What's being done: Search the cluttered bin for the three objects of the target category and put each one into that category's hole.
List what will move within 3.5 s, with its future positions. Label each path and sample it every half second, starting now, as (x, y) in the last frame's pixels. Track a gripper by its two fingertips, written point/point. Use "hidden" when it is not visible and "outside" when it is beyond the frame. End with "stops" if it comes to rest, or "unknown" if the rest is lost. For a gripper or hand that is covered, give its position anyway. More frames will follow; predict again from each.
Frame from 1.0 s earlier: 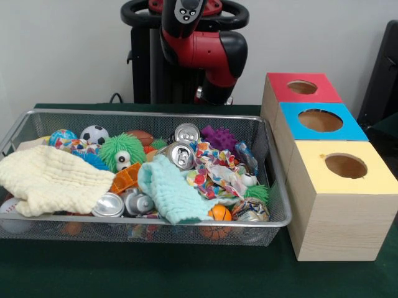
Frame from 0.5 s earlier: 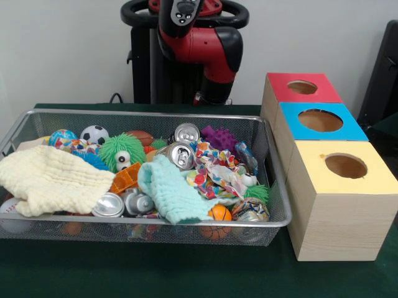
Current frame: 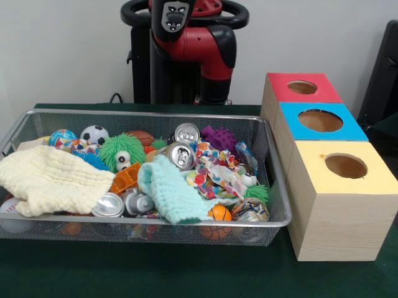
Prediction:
gripper: (216, 135)/(202, 133) (219, 139)/(205, 138) (222, 141)/(207, 142) stops

